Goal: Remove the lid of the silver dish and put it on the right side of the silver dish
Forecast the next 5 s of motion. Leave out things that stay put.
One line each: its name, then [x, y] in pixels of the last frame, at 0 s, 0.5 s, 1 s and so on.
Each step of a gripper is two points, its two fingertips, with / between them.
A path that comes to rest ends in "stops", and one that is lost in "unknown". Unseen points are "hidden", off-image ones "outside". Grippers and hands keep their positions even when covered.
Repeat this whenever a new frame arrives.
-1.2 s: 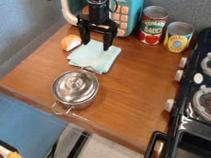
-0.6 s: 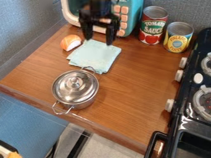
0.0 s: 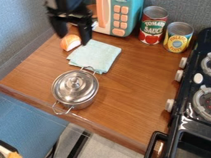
silver lid: [75, 86] [75, 86] [75, 86] [74, 87] [73, 87] [71, 87] [70, 89] [70, 89] [70, 89] [74, 87] [97, 76]
silver dish with two handles: [75, 90] [75, 90] [75, 90] [74, 90] [73, 91] [72, 91] [70, 92] stops
black robot gripper: [62, 37]/[84, 45] [52, 64]/[74, 72] [57, 81]/[78, 90] [62, 80]/[78, 87] [66, 80]/[77, 85] [71, 80]/[77, 82] [67, 83]/[76, 87] [60, 87]/[78, 94] [64, 89]/[74, 92] [69, 86]/[76, 88] [91, 74]/[98, 77]

